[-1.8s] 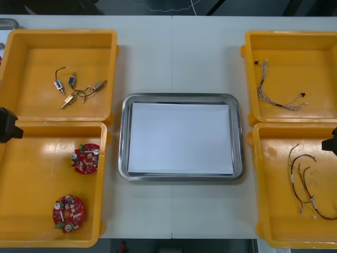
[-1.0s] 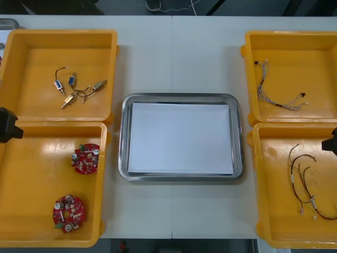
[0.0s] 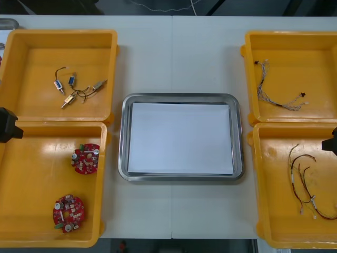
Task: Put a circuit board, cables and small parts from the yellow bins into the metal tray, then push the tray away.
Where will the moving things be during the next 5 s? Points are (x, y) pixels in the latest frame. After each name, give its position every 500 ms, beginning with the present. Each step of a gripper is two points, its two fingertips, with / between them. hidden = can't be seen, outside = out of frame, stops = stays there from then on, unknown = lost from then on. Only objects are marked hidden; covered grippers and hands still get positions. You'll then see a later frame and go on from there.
robot's left gripper: (20, 135)/outside (20, 135)/outside (20, 135)/outside (20, 135)/outside (20, 135)/outside (19, 140)/outside (22, 144)/(1, 144) (27, 149)/(7, 157) (32, 163)/(13, 174) (43, 175)/(27, 189) (54, 185)/(38, 198)
robot's right gripper: (323, 146)/outside (323, 147)/outside (323, 147)/outside (323, 147)/outside (323, 147)/outside (324, 147)/outside (334, 176)/outside outside outside (327, 202)/outside (323, 206)/outside

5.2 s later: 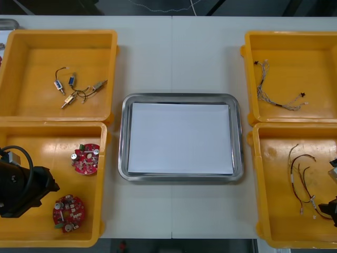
round red circuit board: (69, 213) (69, 213) (69, 213) (69, 213) (68, 213) (69, 213) (61, 210) (54, 190) (72, 171) (95, 153) (139, 144)
red, black and yellow cable: (315, 200) (315, 200) (315, 200) (317, 199) (325, 197) (333, 181) (335, 155) (334, 142) (331, 146) (326, 154) (323, 157)
red, black and yellow cable: (296, 180) (296, 180) (296, 180) (297, 179) (299, 179) (304, 182) stops
robot's left gripper: (56, 189)/(40, 202) (61, 197)/(46, 210) (63, 197)/(49, 210) (65, 201)/(50, 213) (63, 202)/(52, 211) (62, 203)/(57, 207) (56, 200)/(52, 204) (46, 179)/(41, 182) (66, 153)/(60, 155) (97, 139)/(91, 140) (140, 130)/(134, 131)
robot's right gripper: (320, 206)/(335, 199) (314, 208)/(329, 201) (309, 209)/(324, 202) (316, 205)/(316, 205) (322, 206)/(322, 206) outside outside outside (336, 159)/(336, 159) (330, 161)/(331, 161) (327, 163)/(327, 163)

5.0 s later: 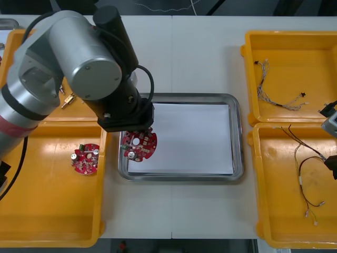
round red circuit board: (139, 144) (153, 155) (151, 153) (148, 151) (148, 147) stops
red, black and yellow cable: (323, 157) (323, 157) (324, 156) (325, 155) (325, 155) (322, 151) (275, 145) (236, 150) (219, 152) (212, 151) (207, 153)
robot's left gripper: (140, 130)/(134, 131) (156, 142)/(151, 142) (153, 142)/(148, 142) (151, 138)/(146, 138) (157, 136)/(141, 136) (153, 118)/(135, 121) (116, 94)/(97, 100) (72, 86)/(53, 94) (56, 85)/(39, 92) (49, 81)/(33, 88) (59, 80)/(45, 87)
robot's right gripper: (327, 163)/(327, 163) (327, 163)/(327, 163) (328, 163)/(329, 162) (329, 162)/(329, 162) (329, 162)/(329, 162) (326, 158)/(326, 158) (279, 146)/(279, 146) (244, 154)/(244, 154) (235, 155)/(235, 155) (225, 145)/(225, 145) (214, 149)/(214, 149)

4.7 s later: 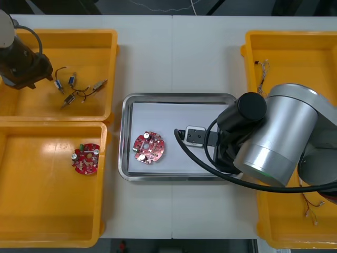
red, black and yellow cable: (209, 152) (206, 154) (202, 156) stops
small blue and silver solenoid: (58, 84) (58, 84) (58, 85) (57, 85) (55, 85) (57, 80) (85, 79) (112, 79) (137, 95) (145, 106) (146, 111)
robot's left gripper: (52, 80)/(37, 87) (64, 82)/(50, 89) (66, 86)/(52, 92) (62, 88)/(58, 90) (60, 89)/(55, 91) (57, 83)/(52, 85) (71, 74)/(65, 75) (118, 81)/(112, 83) (144, 96)/(138, 97) (149, 108)/(144, 108) (149, 113)/(143, 113)
robot's right gripper: (221, 147)/(221, 147) (209, 153)/(209, 152) (207, 157)/(207, 157) (207, 163)/(208, 157) (205, 166)/(208, 148) (219, 162)/(223, 144) (221, 139)/(228, 119) (257, 107)/(269, 90) (282, 95)/(298, 81) (302, 90)/(318, 80) (313, 94)/(326, 83)

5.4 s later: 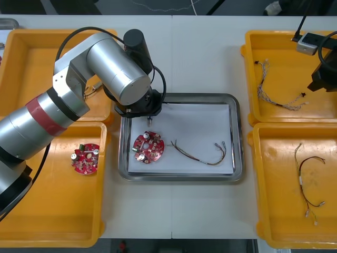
grey and white wire harness: (281, 103) (281, 103) (281, 103) (281, 103) (281, 103) (281, 103) (281, 101) (286, 97) (297, 87) (288, 82) (253, 90)
robot's left gripper: (154, 113)/(138, 113) (155, 107)/(138, 108) (138, 90)/(119, 93) (93, 83)/(75, 81) (81, 85)/(66, 79) (75, 88)/(61, 84) (77, 95)/(63, 89) (78, 95)/(65, 90) (81, 100)/(68, 94) (81, 105)/(69, 100) (78, 106)/(66, 101)
robot's right gripper: (310, 89)/(320, 76) (304, 97)/(312, 84) (292, 102)/(298, 89) (283, 107)/(289, 95) (282, 109)/(289, 97) (280, 112)/(286, 100) (281, 107)/(282, 106) (284, 103)/(285, 103) (303, 98)/(303, 98) (295, 78)/(295, 78) (258, 89)/(258, 89)

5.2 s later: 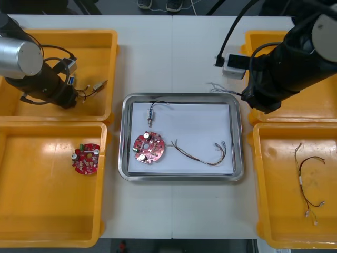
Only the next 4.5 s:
small silver solenoid: (70, 99) (70, 98) (70, 91) (72, 85) (77, 85) (81, 87) (83, 89) stops
grey and white wire harness: (239, 94) (214, 106) (202, 113) (200, 116) (200, 114) (200, 113) (200, 115) (201, 116) (201, 115) hidden
robot's left gripper: (75, 105)/(67, 102) (72, 104)/(68, 102) (75, 95)/(71, 93) (78, 89)/(74, 87) (76, 88)/(71, 87) (86, 91)/(81, 91) stops
robot's right gripper: (242, 100)/(242, 99) (216, 111)/(216, 111) (205, 117)/(205, 116) (203, 121)/(204, 118) (204, 127)/(206, 111) (205, 122)/(207, 106) (207, 124)/(209, 107) (206, 119)/(206, 118) (207, 120)/(209, 109) (207, 121)/(209, 104)

